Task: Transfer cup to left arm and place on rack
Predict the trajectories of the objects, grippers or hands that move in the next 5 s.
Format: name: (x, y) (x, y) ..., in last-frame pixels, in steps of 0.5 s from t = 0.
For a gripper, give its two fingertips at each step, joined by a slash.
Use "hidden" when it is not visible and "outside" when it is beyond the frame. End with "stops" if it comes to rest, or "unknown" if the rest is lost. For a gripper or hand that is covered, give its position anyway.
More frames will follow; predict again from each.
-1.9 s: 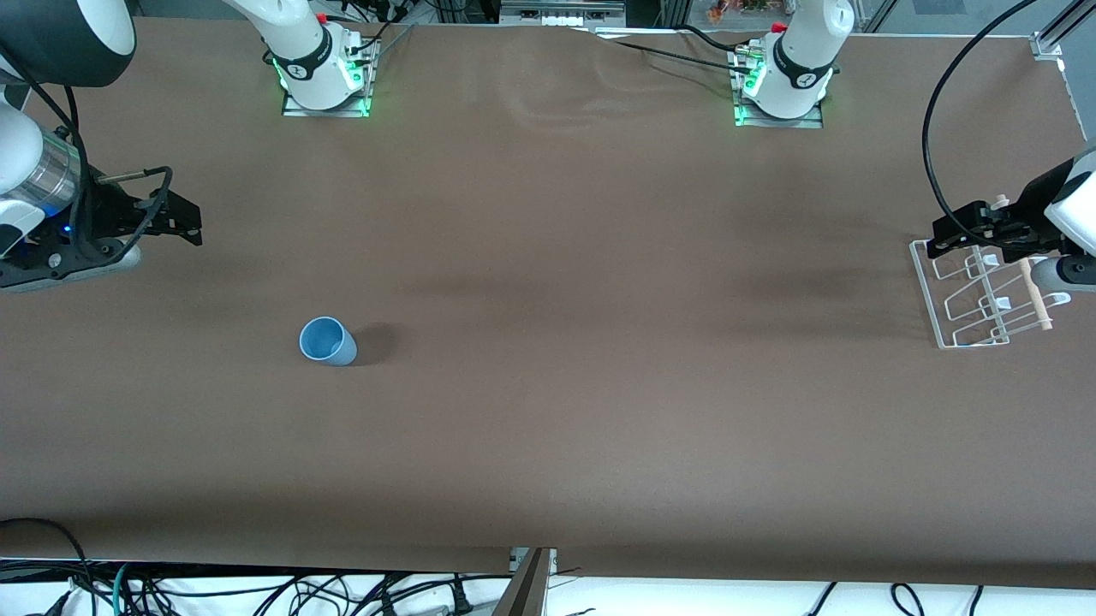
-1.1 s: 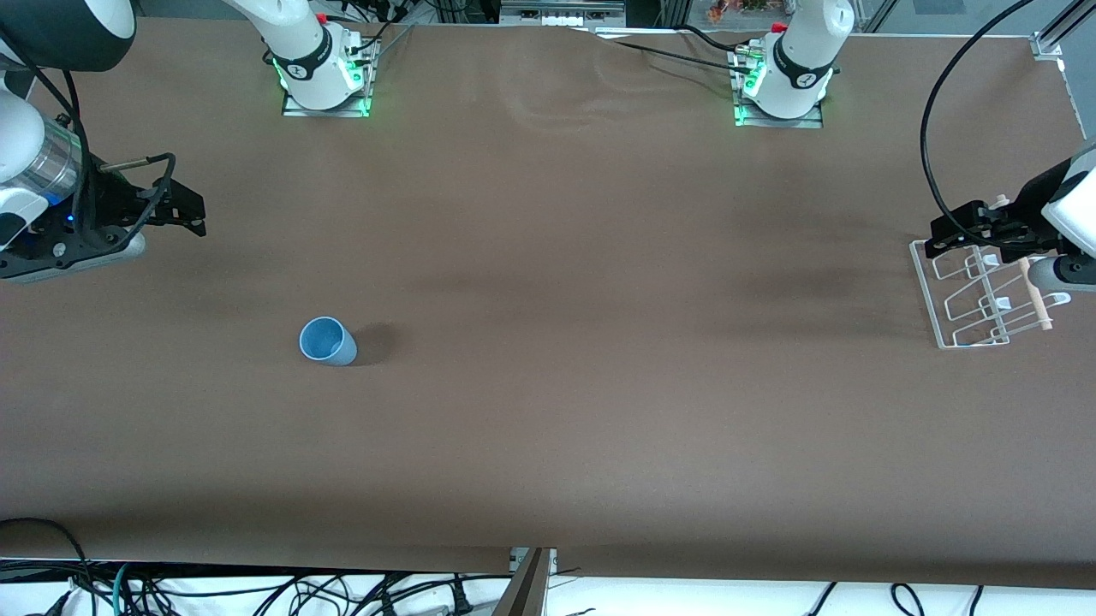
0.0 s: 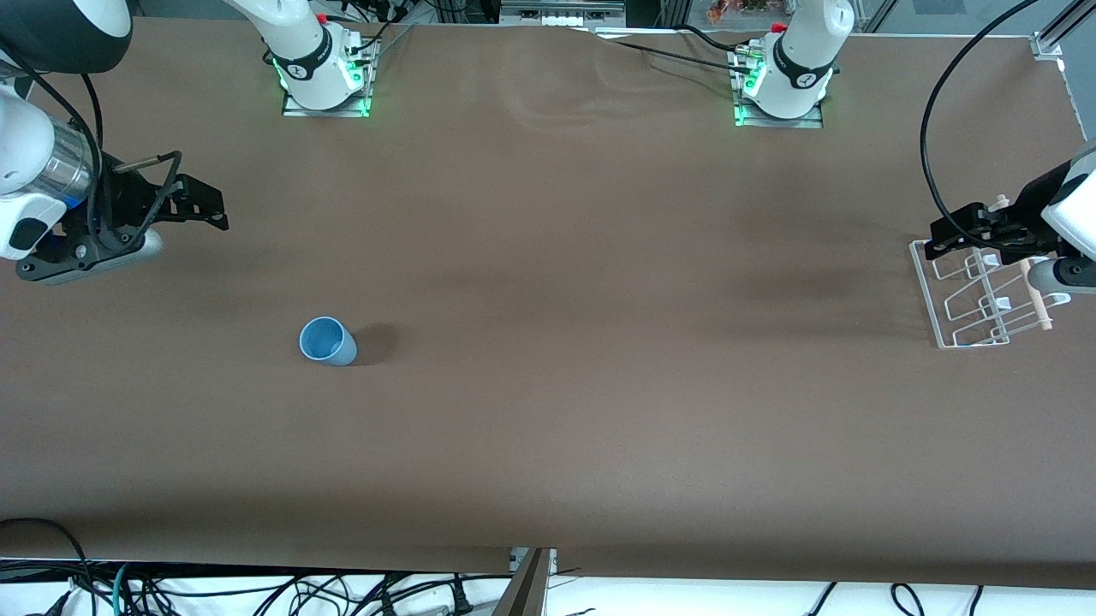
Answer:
blue cup: (327, 341) (327, 341) (327, 341) (327, 341) (327, 341) (327, 341) (344, 333) (423, 309) (555, 258) (647, 221) (665, 217)
robot's left gripper: (928, 252)/(998, 256) (927, 251)/(996, 255) (917, 250)/(985, 254) (912, 249)/(978, 254) (909, 247)/(975, 254) (904, 243)/(969, 258) (890, 239)/(951, 260) (857, 231)/(915, 259) (836, 225)/(882, 268) (771, 207)/(797, 267) (745, 185)/(760, 249)
robot's right gripper: (158, 243)/(222, 225) (182, 264)/(246, 249) (251, 333)/(306, 320) (274, 341)/(324, 330) (275, 336)/(323, 326) (286, 342)/(317, 336) (317, 340)/(319, 339) (401, 309)/(404, 310) (545, 246)/(547, 247) (643, 203)/(644, 204) (657, 199)/(658, 201)

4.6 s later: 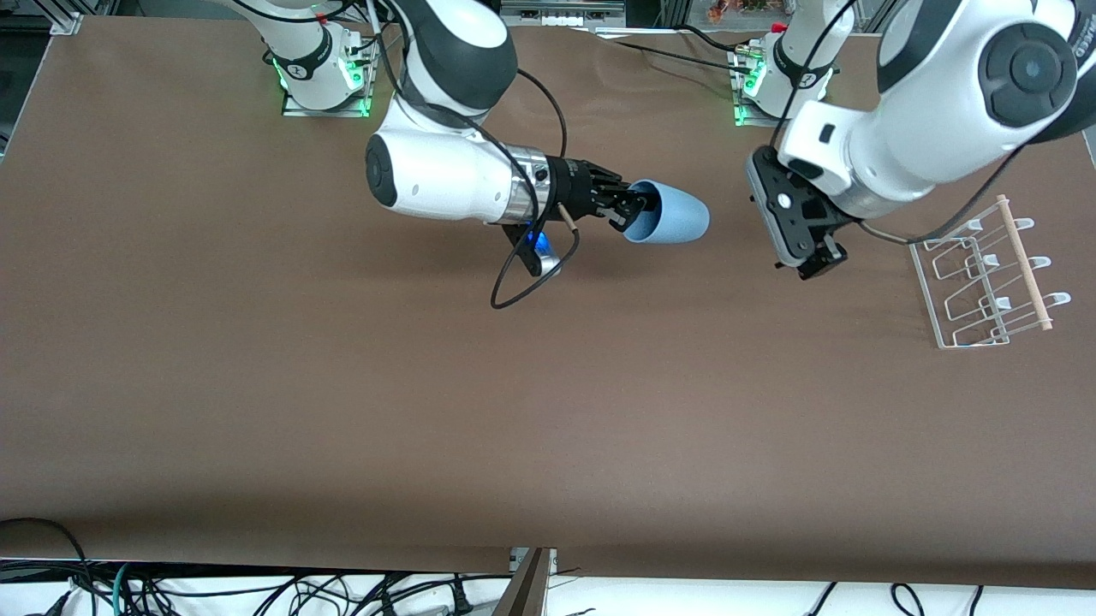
blue cup: (666, 214) (664, 218) (663, 222) (660, 225) (661, 228) (663, 231) (703, 240) (793, 256) (896, 277) (999, 297) (1067, 309)
robot's left gripper: (758, 200)/(781, 261) (736, 189)/(749, 254) (698, 204)/(709, 267) (672, 204)/(682, 266) (662, 214)/(669, 261) (662, 216)/(670, 262) (679, 219)/(687, 266) (800, 233)/(814, 278) (940, 258)/(964, 300) (1040, 283)/(1056, 327) (1085, 295)/(1080, 339)
robot's right gripper: (652, 199)/(654, 201) (656, 199)/(658, 201) (653, 205)/(655, 207) (651, 209)/(652, 211) (650, 214)/(652, 216) (651, 214)/(653, 218) (617, 209)/(638, 246) (475, 210)/(505, 253) (328, 202)/(378, 212) (147, 189)/(218, 180) (110, 206)/(185, 200)

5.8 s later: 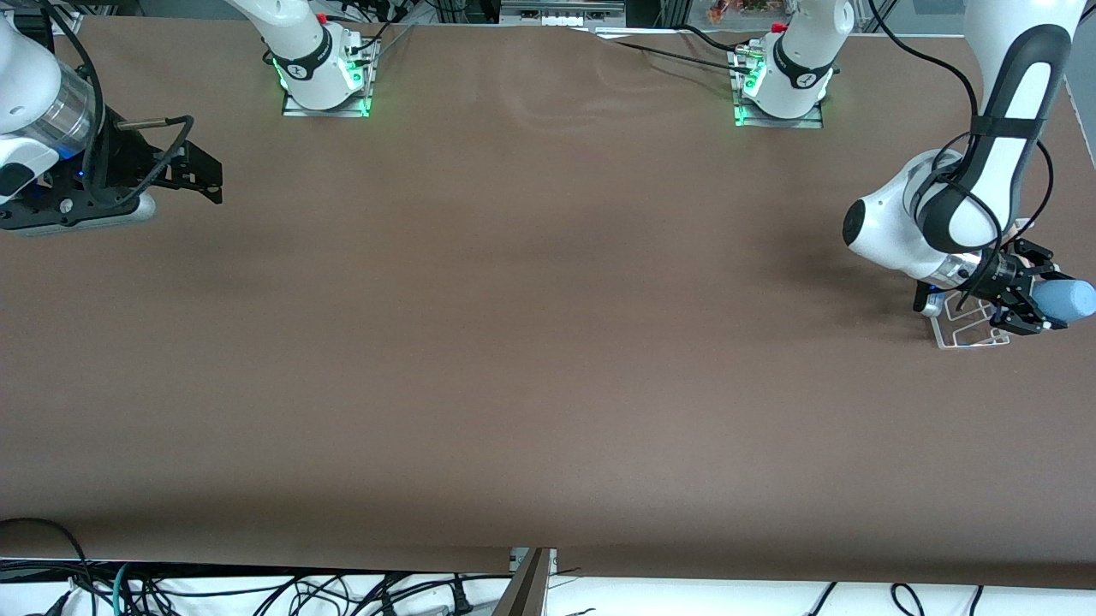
blue cup: (1062, 299) (1054, 295) (1047, 294) (1018, 301) (988, 307) (976, 310) stops
robot's left gripper: (1072, 286)/(1066, 326) (1061, 280)/(1058, 319) (1054, 280)/(1052, 318) (1047, 284)/(1044, 321) (1048, 280)/(1046, 327) (1016, 287)/(1031, 333) (947, 281)/(996, 318) (892, 256)/(956, 282) (907, 234)/(971, 245) (898, 226)/(962, 230) (906, 213)/(976, 215)
robot's right gripper: (142, 207)/(215, 198) (148, 207)/(220, 197) (156, 207)/(227, 195) (156, 207)/(227, 195) (156, 207)/(227, 195) (156, 207)/(227, 195) (156, 207)/(227, 195) (166, 206)/(237, 194) stops

